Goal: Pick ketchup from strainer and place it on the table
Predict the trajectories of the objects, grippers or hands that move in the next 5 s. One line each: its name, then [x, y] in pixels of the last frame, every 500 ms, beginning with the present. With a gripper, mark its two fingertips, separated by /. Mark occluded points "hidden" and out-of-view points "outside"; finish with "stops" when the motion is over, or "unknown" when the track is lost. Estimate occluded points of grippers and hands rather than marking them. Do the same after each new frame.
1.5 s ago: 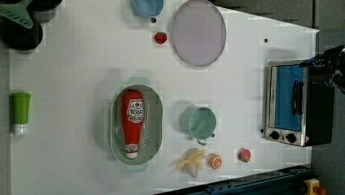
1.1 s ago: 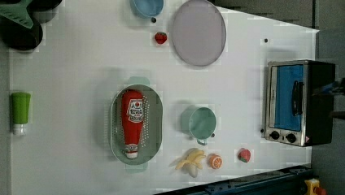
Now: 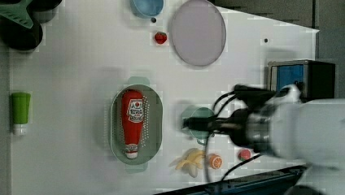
red ketchup bottle: [132, 122] [132, 122] [132, 122] [132, 122] [132, 123] [135, 123] [149, 125] [189, 106] [253, 76] [280, 91] [255, 99]
black robot gripper: [184, 123]/[209, 124] [153, 122]/[179, 123] [130, 120]/[155, 121] [127, 116]/[151, 118] [125, 113]/[147, 114] [126, 110]/[147, 112] [144, 108]/[163, 112] [181, 90]/[203, 94] [249, 58]/[268, 64] [280, 74]/[296, 80] [253, 85]/[268, 89]

